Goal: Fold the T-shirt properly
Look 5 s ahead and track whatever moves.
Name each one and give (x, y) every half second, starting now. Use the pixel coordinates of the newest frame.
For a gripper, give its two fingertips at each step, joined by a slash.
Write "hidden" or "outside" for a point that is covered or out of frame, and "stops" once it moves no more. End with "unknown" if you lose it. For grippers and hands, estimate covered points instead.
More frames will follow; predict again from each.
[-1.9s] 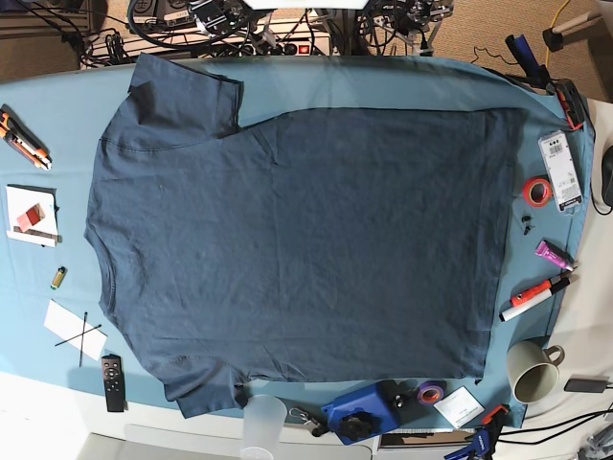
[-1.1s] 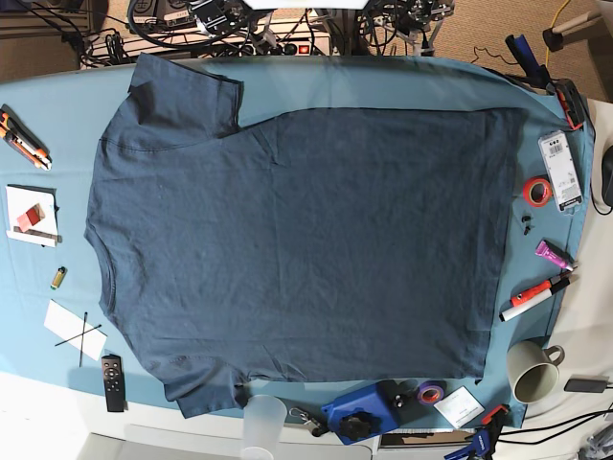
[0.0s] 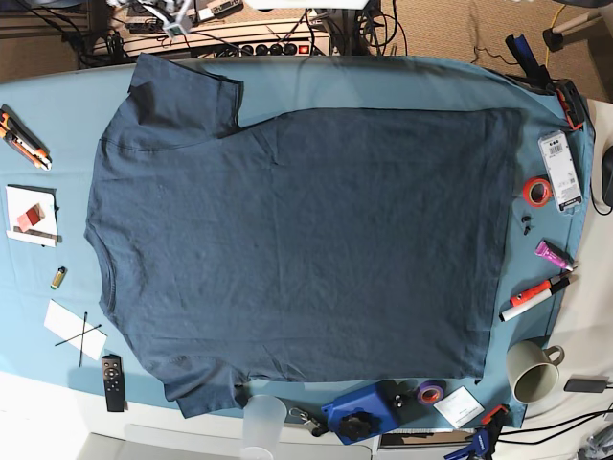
robot's left gripper: outside (522, 13)/(521, 12) (531, 31)/(530, 31) (531, 35)/(529, 35) (531, 44)/(530, 44) (538, 65)/(510, 64) (541, 116)/(514, 116) (536, 125)/(515, 126) (528, 126)/(510, 129) (511, 129)/(494, 131) (507, 136)/(488, 139)
robot's right gripper: outside (175, 1)/(175, 1) (139, 44)/(118, 54) (119, 84)/(98, 87) (164, 94)/(149, 97) (172, 77)/(158, 79) stops

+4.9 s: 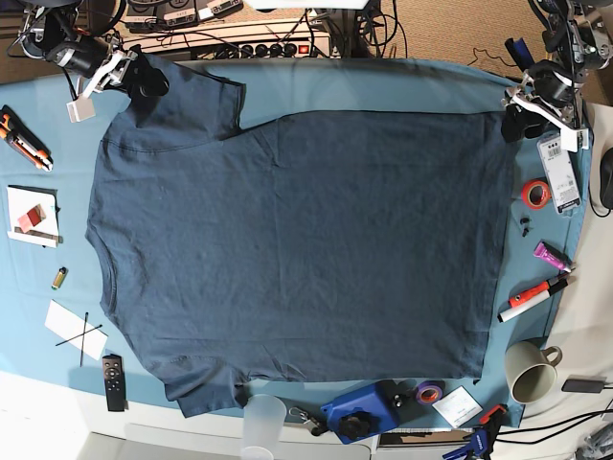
dark blue T-shirt: (290, 241) (289, 240) (287, 240) (285, 240) (287, 229) (289, 218) (290, 208) (290, 197) (290, 193) (289, 207) (287, 218)
robot's left gripper: (508, 137)/(490, 139) (493, 131)/(492, 131) (477, 133)/(476, 133) (479, 122)/(478, 122) (518, 118)/(517, 118) (532, 99)/(531, 99) (541, 106)/(540, 106) (545, 92)/(544, 92) (544, 79)/(543, 79) (534, 120)/(532, 120) (554, 165)/(552, 165)
robot's right gripper: (172, 75)/(158, 77) (169, 73)/(160, 75) (169, 72)/(163, 73) (159, 70)/(158, 70) (137, 48)/(137, 48) (122, 47)/(122, 47) (126, 48)/(125, 48) (114, 47)/(113, 48) (105, 40)/(104, 40) (83, 82)/(83, 83) (108, 124)/(107, 124)

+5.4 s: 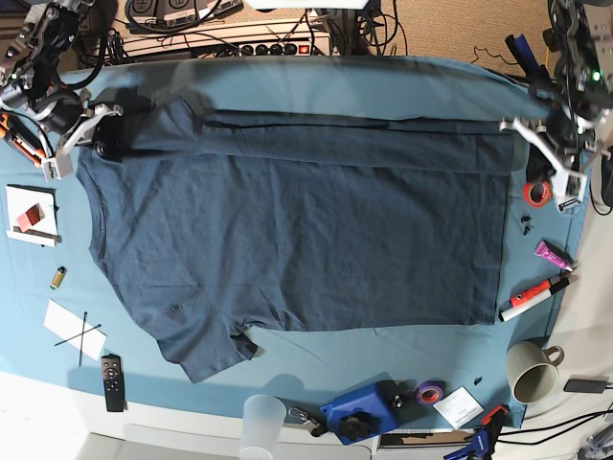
dark blue T-shirt: (285, 226) (285, 226) (285, 226) (285, 226) (285, 228) (285, 237) (283, 246) (283, 250) stops
robot's left gripper: (532, 185)/(530, 185) (523, 180)/(502, 175) (517, 153)/(498, 150) (507, 153)/(505, 153) (514, 170)/(512, 169) (523, 197)/(522, 197) (514, 225)/(512, 225) (513, 235)/(511, 234) (507, 249)/(505, 249) (508, 256)/(491, 253) (535, 268)/(517, 265)
robot's right gripper: (120, 141)/(119, 142) (118, 145)/(118, 146) (119, 144)/(118, 144) (118, 144)/(118, 144) (117, 144)/(117, 144) (102, 181)/(102, 181) (102, 211)/(101, 211) (112, 243)/(111, 243) (111, 243)/(110, 243) (107, 255)/(96, 254) (80, 298)/(68, 295)

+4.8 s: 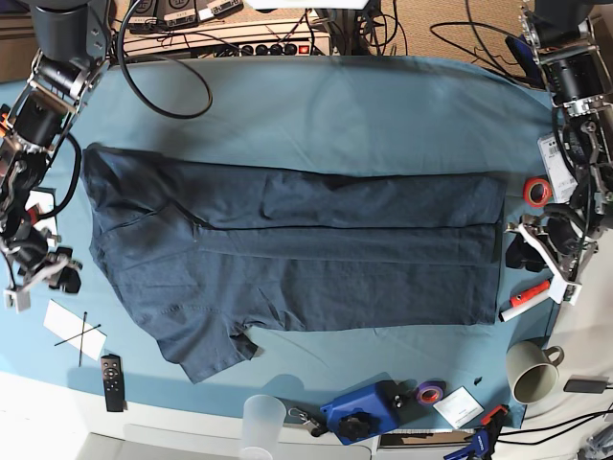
robot's left gripper: (526, 271)/(509, 268) (551, 271)/(533, 267) (548, 273)/(531, 269) (533, 257)/(517, 252) (520, 229)/(504, 221) (518, 170)/(500, 160) (530, 161)/(511, 155) (533, 165)/(515, 159) (534, 174)/(515, 168) (533, 174)/(515, 168) (527, 177)/(508, 171)
robot's right gripper: (83, 283)/(70, 280) (107, 299)/(95, 297) (114, 270)/(101, 270) (90, 296)/(77, 293) (46, 265)/(39, 259) (55, 191)/(51, 185) (74, 187)/(72, 180) (106, 183)/(104, 176) (108, 179)/(103, 173) (99, 163)/(88, 160) (123, 166)/(113, 165)

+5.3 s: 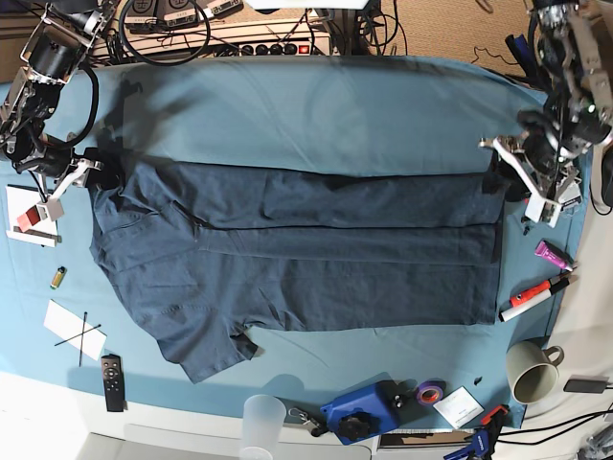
dark blue T-shirt: (282, 253) (282, 253) (284, 247) (285, 226) (284, 200) (284, 192) (284, 192) (284, 192) (284, 192) (284, 192) (289, 185)
robot's left gripper: (508, 202)/(487, 196) (496, 206)/(479, 206) (485, 196)/(484, 196) (504, 172)/(502, 172) (501, 136)/(499, 136) (519, 138)/(501, 132) (547, 209)/(525, 201) (537, 204)/(515, 197) stops
robot's right gripper: (123, 166)/(113, 165) (123, 166)/(112, 165) (115, 164)/(114, 164) (99, 144)/(97, 144) (89, 118)/(87, 118) (79, 130)/(69, 131) (35, 171)/(25, 171) (88, 258)/(78, 257) (133, 257)/(123, 257) (135, 241)/(134, 241) (123, 204)/(122, 204)

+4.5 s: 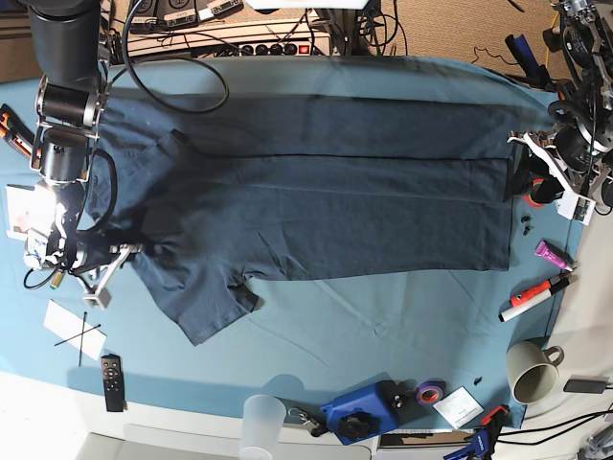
dark blue T-shirt: (284, 192) (289, 185) (293, 177) (294, 172) stops
robot's left gripper: (536, 204)/(515, 196) (536, 204)/(515, 196) (537, 205)/(515, 197) (537, 205)/(515, 197) (537, 205)/(515, 197) (537, 205)/(515, 198) (515, 241)/(493, 236) (507, 266)/(487, 263) (498, 260)/(481, 258) (492, 260)/(490, 260) (504, 261)/(502, 261)
robot's right gripper: (135, 241)/(134, 241) (123, 204)/(122, 204) (110, 167)/(108, 168) (99, 205)/(91, 209) (111, 239)/(103, 241) (163, 245)/(155, 245) (166, 238)/(159, 238) (166, 236)/(159, 237) (166, 235)/(159, 236) (162, 239)/(161, 239) (149, 257)/(149, 258)

